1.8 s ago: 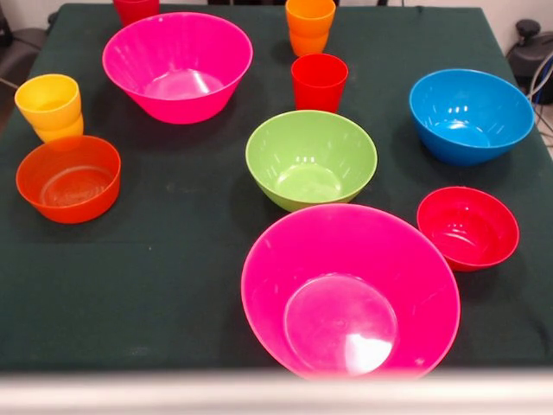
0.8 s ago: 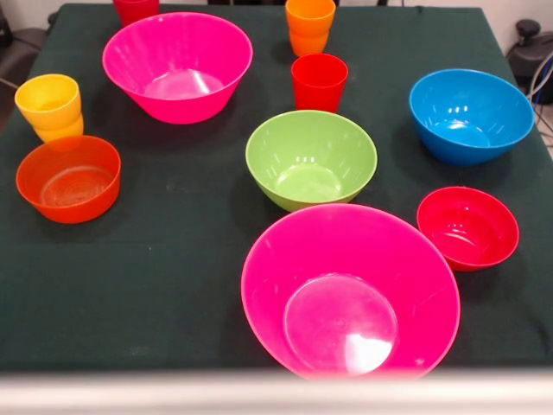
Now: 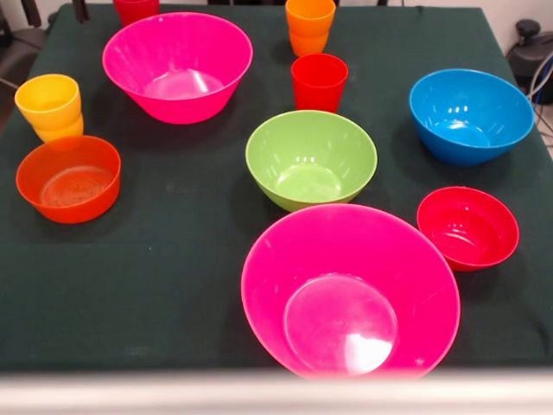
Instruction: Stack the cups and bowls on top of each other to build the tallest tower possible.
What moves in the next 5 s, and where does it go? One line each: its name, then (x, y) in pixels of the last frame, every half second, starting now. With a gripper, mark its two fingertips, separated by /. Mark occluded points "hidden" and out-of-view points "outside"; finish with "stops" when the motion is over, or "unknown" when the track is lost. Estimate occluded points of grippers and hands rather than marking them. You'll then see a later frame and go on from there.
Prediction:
pink bowl: (177, 66) (177, 66) (177, 66) (177, 66) (177, 66) (172, 62) (159, 55) (150, 58) (147, 64) stops
gripper: (83, 23)/(48, 26) (102, 39)/(69, 43) (116, 50)/(86, 55) (122, 52)/(93, 57) (118, 58)/(89, 62) (112, 73)/(82, 77) (108, 87)/(79, 91) (102, 89)/(72, 93) (81, 76)/(49, 78) (61, 61)/(27, 62) (61, 55)/(27, 56)

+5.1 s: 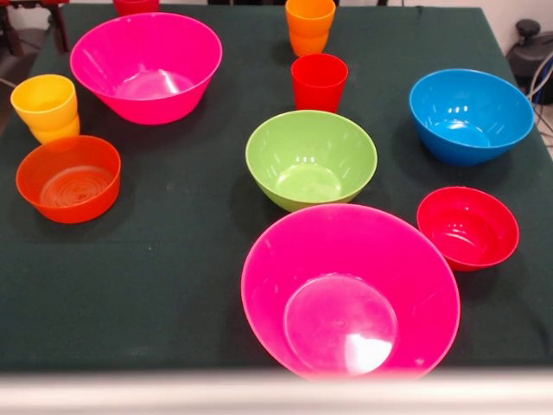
yellow cup: (48, 109) (48, 109) (46, 111) (46, 111) (46, 111) (46, 111) (46, 111) (48, 111) (67, 121) (58, 122) (36, 110)
translucent orange bowl: (69, 179) (69, 179) (69, 179) (69, 179) (69, 179) (69, 179) (69, 179) (69, 179) (74, 206) stops
gripper: (62, 55)/(28, 56) (76, 62)/(43, 64) (90, 74)/(59, 77) (74, 81)/(41, 83) (69, 84)/(35, 87) (79, 87)/(45, 90) (93, 92)/(59, 96) (104, 107)/(70, 111) (111, 125)/(111, 125) (100, 121)/(100, 121) (73, 102)/(73, 102)

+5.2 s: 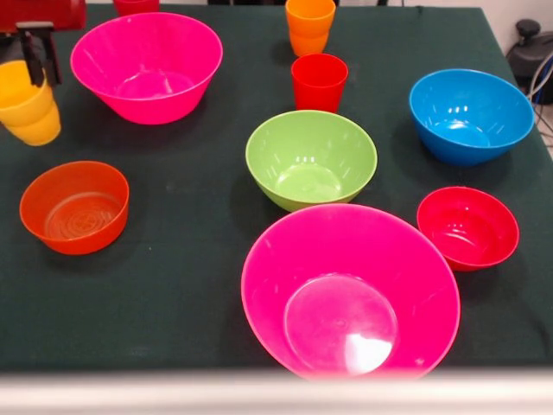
yellow cup: (24, 102) (0, 71) (21, 59) (73, 63) (111, 69) (151, 76) (191, 92) (195, 116) (200, 141) (215, 157) (224, 156)
gripper: (53, 85)/(53, 85) (26, 55)/(26, 55) (53, 41)/(53, 41) (119, 44)/(119, 44) (152, 48)/(152, 48) (204, 55)/(204, 55) (240, 72)/(240, 72) (239, 98)/(239, 98) (247, 131)/(247, 131) (258, 143)/(258, 143) (265, 140)/(265, 140)

